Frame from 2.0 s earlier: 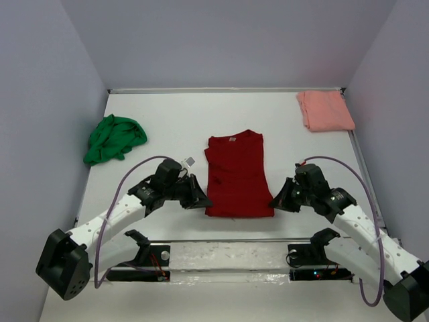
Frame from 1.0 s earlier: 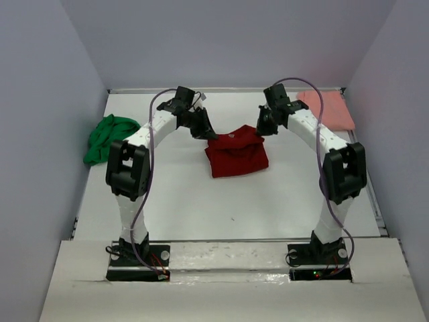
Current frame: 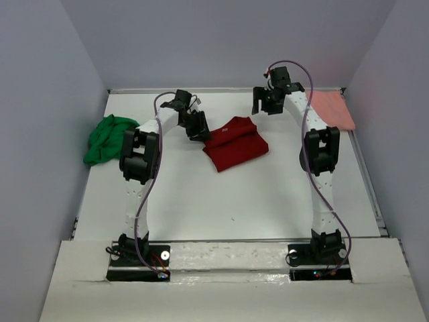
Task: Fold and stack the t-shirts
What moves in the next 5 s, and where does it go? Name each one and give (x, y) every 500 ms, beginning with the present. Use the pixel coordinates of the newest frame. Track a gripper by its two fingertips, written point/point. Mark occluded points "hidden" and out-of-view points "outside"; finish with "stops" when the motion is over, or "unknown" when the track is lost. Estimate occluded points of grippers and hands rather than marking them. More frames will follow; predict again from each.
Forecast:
red t-shirt: (236, 144) (236, 144) (236, 144) (236, 144) (233, 147) (229, 151) (228, 154) stops
robot's left gripper: (205, 141)/(212, 138) (201, 124)/(213, 122) (235, 153)/(235, 153) (244, 145)/(244, 145) (243, 141)/(243, 141) (236, 138)/(236, 138) (233, 141)/(233, 141) (227, 135)/(227, 135) (224, 141)/(224, 141) (218, 139)/(218, 139) (213, 136)/(213, 136)
robot's right gripper: (252, 113)/(266, 114) (262, 118)/(262, 118) (257, 141)/(257, 141) (252, 142)/(252, 142) (252, 147)/(252, 147) (248, 161)/(248, 161) (250, 172)/(250, 172) (241, 150)/(241, 150) (240, 146)/(240, 146) (253, 134)/(253, 134) (258, 133)/(258, 133)

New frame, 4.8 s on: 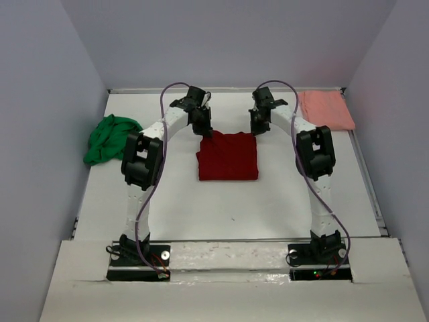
robot's left gripper: (213, 136)/(213, 136) (212, 137)/(212, 137) (208, 138)/(208, 138) (208, 138)/(208, 138) (208, 138)/(208, 138) (208, 139)/(208, 139) (206, 140)/(206, 140) (207, 139)/(207, 139) (206, 140)/(206, 140) (191, 126)/(200, 124) (202, 123)/(202, 123)
robot's right gripper: (254, 135)/(254, 135) (261, 114)/(261, 114) (254, 129)/(254, 129) (244, 128)/(244, 128) (242, 137)/(242, 137) (241, 139)/(241, 139) (244, 139)/(244, 139) (250, 137)/(250, 137) (257, 138)/(257, 138) (260, 132)/(266, 132) (269, 136)/(269, 136)

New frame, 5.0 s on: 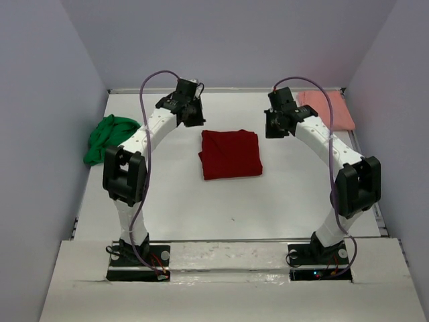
robot's left gripper: (202, 123)/(202, 123) (208, 139)/(208, 139) (209, 140)/(209, 140) (210, 139)/(210, 139) (210, 139)/(210, 139) (203, 135)/(203, 135) (207, 134)/(207, 134) (219, 141)/(219, 141) (224, 145)/(224, 145) (224, 146)/(224, 146) (224, 149)/(224, 149)
robot's right gripper: (269, 136)/(269, 136) (265, 154)/(265, 154) (250, 162)/(250, 162) (252, 175)/(252, 175) (251, 175)/(251, 175) (243, 164)/(252, 163) (248, 156)/(266, 155) (252, 147)/(267, 148) (252, 154)/(264, 157) (248, 151)/(259, 156) (245, 149)/(254, 156)

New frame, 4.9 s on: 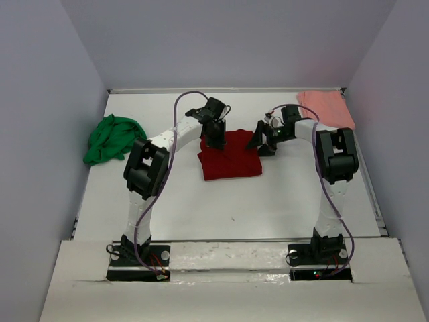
red t-shirt: (231, 155) (226, 156) (227, 154) (228, 153) (235, 145) (243, 136) (250, 125) (258, 119) (273, 112) (293, 103) (304, 99)
robot's left gripper: (224, 149)/(224, 149) (223, 149)/(223, 149) (221, 147)/(221, 147) (217, 142)/(217, 142) (216, 145)/(216, 145) (216, 146)/(216, 146) (217, 149)/(217, 149) (215, 154)/(215, 154) (215, 154)/(215, 154) (218, 155)/(218, 155) (219, 155)/(219, 155)
robot's right gripper: (246, 149)/(254, 156) (241, 152)/(248, 158) (246, 157)/(246, 157) (248, 154)/(248, 154) (258, 136)/(259, 136) (262, 130)/(263, 130) (268, 116)/(269, 116) (275, 109)/(275, 109) (296, 102)/(297, 102) (311, 93)/(311, 93) (320, 88)/(320, 88)

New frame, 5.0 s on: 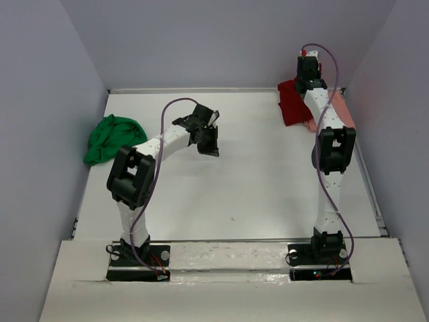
red t-shirt: (304, 99) (305, 98) (307, 95) (311, 96) (315, 94) (319, 93) (322, 93) (317, 97) (292, 82) (294, 86) (299, 92)
robot's right gripper: (320, 88)/(320, 88) (319, 89)/(320, 88) (323, 85)/(323, 85) (326, 87)/(327, 87) (330, 85)/(331, 85) (334, 84)/(335, 84) (339, 80)/(339, 80) (335, 84)/(335, 84) (311, 70)/(312, 70) (313, 75)/(313, 75) (311, 80)/(311, 80)

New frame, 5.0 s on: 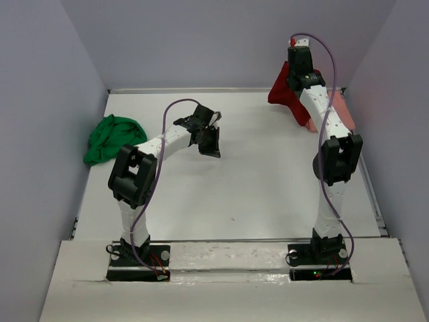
red t-shirt: (298, 91) (303, 96) (313, 100) (319, 105) (320, 107) (324, 107) (330, 108) (334, 108) stops
robot's left gripper: (220, 156)/(220, 156) (220, 156)/(220, 156) (220, 156)/(220, 156) (220, 156)/(220, 156) (222, 159)/(222, 159) (223, 164)/(223, 164) (223, 165)/(223, 165) (225, 169)/(225, 169) (230, 172)/(230, 172) (231, 177)/(231, 177) (231, 178)/(231, 178)
robot's right gripper: (311, 79)/(312, 79) (313, 84)/(314, 84) (330, 86)/(331, 86) (337, 94)/(338, 93) (346, 97)/(347, 97) (349, 102)/(349, 102) (351, 108)/(351, 108) (345, 110)/(365, 112) (327, 92)/(349, 92) (332, 101)/(332, 101) (331, 99)/(331, 99)

